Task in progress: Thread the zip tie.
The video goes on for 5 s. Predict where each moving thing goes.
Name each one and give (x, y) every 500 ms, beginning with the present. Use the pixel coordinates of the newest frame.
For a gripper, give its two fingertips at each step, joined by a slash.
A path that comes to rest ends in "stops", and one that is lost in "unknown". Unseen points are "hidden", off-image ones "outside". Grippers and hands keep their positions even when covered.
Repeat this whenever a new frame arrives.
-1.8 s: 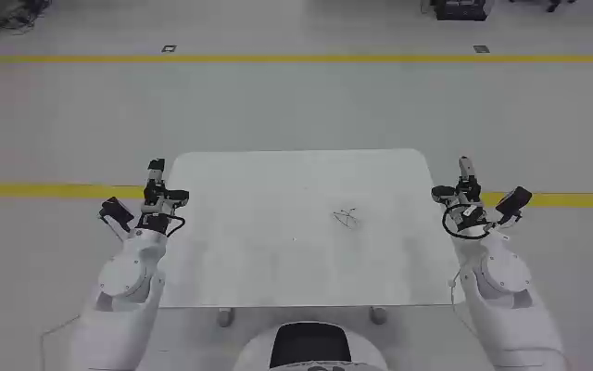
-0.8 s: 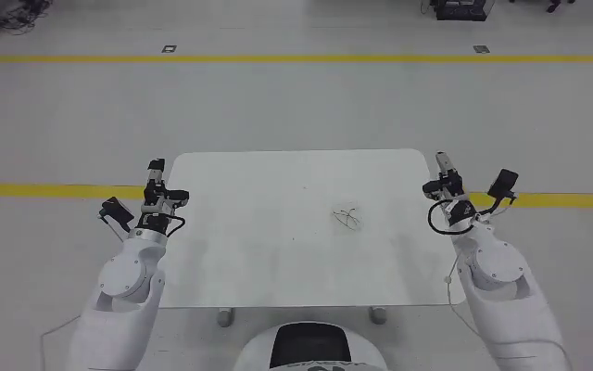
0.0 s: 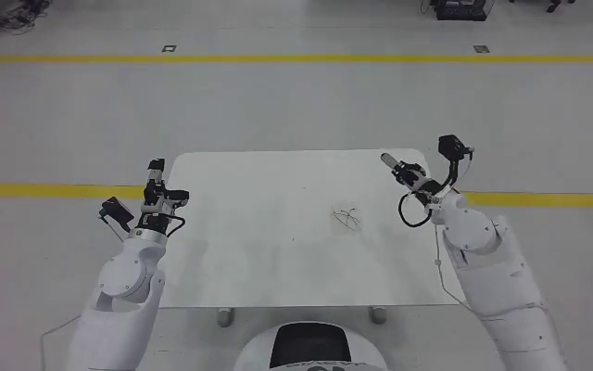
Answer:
robot's right gripper: (382, 156)/(410, 173) (362, 165)/(398, 175) (345, 181)/(387, 171) (336, 192)/(376, 177) (333, 209)/(369, 185) (331, 216)/(364, 191) (337, 230)/(364, 199) stops

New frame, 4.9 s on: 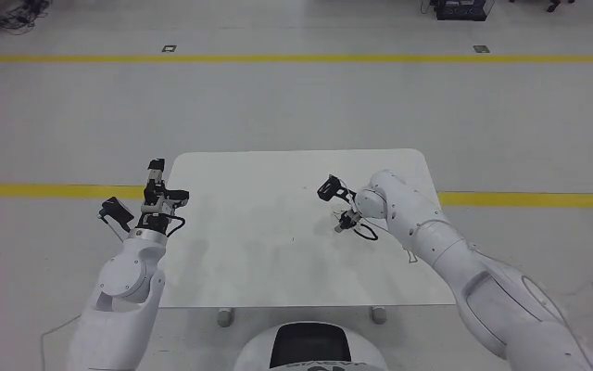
robot's right gripper: (335, 232)/(362, 202) (336, 233)/(363, 202) (338, 232)/(362, 203) (344, 219)/(348, 214) (341, 223)/(347, 216) (340, 224)/(345, 218) (340, 224)/(344, 220) stops

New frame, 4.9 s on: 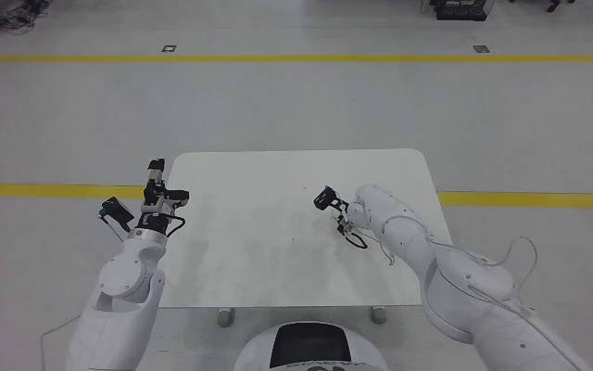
black zip tie: (348, 218) (348, 218) (347, 218) (347, 219) (347, 220) (347, 221) (346, 219) (345, 218) (343, 212) stops
robot's right gripper: (340, 228)/(344, 223) (344, 226)/(344, 226) (343, 225)/(343, 224) (340, 229)/(345, 222) (341, 229)/(345, 225) (344, 227)/(344, 226) (344, 220)/(344, 220) (343, 219)/(344, 219) (343, 213)/(344, 212) stops

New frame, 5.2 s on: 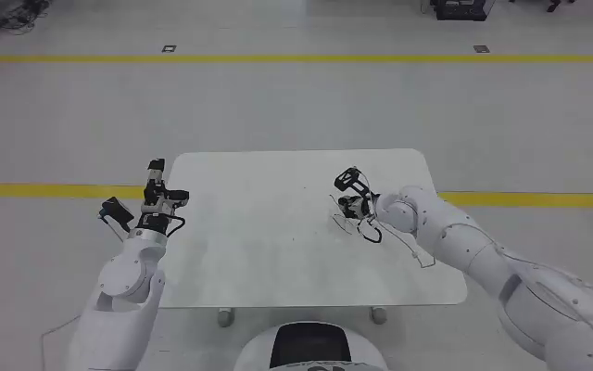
black zip tie: (340, 208) (343, 208) (332, 198) (318, 187) (311, 187) stops
robot's left gripper: (180, 194)/(158, 162) (180, 194)/(158, 162) (180, 194)/(158, 162) (180, 194)/(158, 162) (180, 194)/(158, 162) (180, 194)/(159, 162) (223, 189)/(227, 173) (237, 185)/(257, 189) (253, 195)/(292, 220) (275, 191)/(309, 241) (279, 176)/(306, 230)
robot's right gripper: (339, 207)/(339, 207) (343, 207)/(343, 207) (333, 201)/(334, 201) (317, 185)/(318, 185) (311, 188)/(311, 189) (311, 187)/(311, 187) (315, 186)/(315, 187) (312, 187)/(312, 188) (312, 186)/(313, 186) (313, 189)/(313, 189) (308, 190)/(308, 191)

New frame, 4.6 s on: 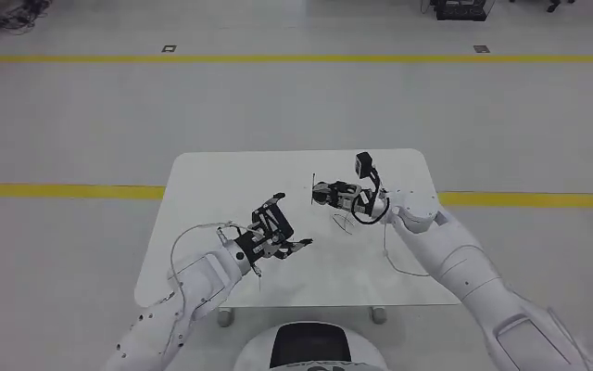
robot's left gripper: (275, 190)/(310, 241) (283, 174)/(305, 229) (290, 176)/(303, 231) (290, 169)/(298, 224) (288, 159)/(302, 211) (291, 161)/(303, 213) (299, 174)/(303, 194) (300, 178)/(302, 189) (301, 181)/(303, 189) (302, 185)/(303, 189) (302, 187)/(302, 188)

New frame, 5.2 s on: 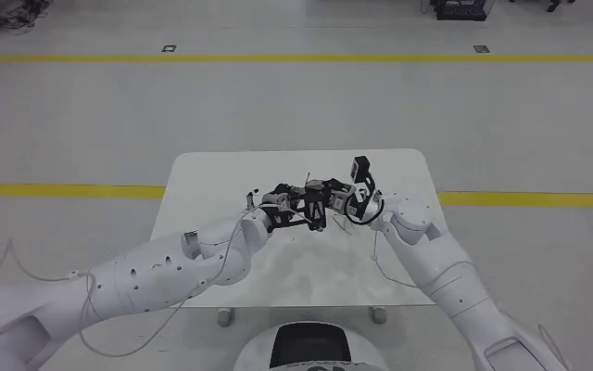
black zip tie: (304, 187) (297, 194) (292, 200) (291, 206) (290, 212) (296, 213) (300, 212) (306, 211) (311, 210) (309, 223) (311, 225)
robot's left gripper: (302, 187)/(302, 187) (294, 189)/(294, 190) (294, 195)/(294, 196) (286, 207)/(287, 208) (284, 209)/(284, 209) (288, 214)/(289, 214) (289, 212)/(289, 212) (294, 213)/(294, 213) (299, 212)/(299, 212) (297, 223)/(297, 223) (299, 228)/(299, 227)
robot's right gripper: (306, 184)/(306, 185) (322, 167)/(317, 203) (323, 167)/(319, 206) (339, 175)/(342, 203) (337, 187)/(341, 214) (344, 199)/(343, 219) (341, 200)/(340, 220) (343, 207)/(336, 225) (346, 210)/(336, 229) (341, 214)/(335, 232) (338, 214)/(333, 234)

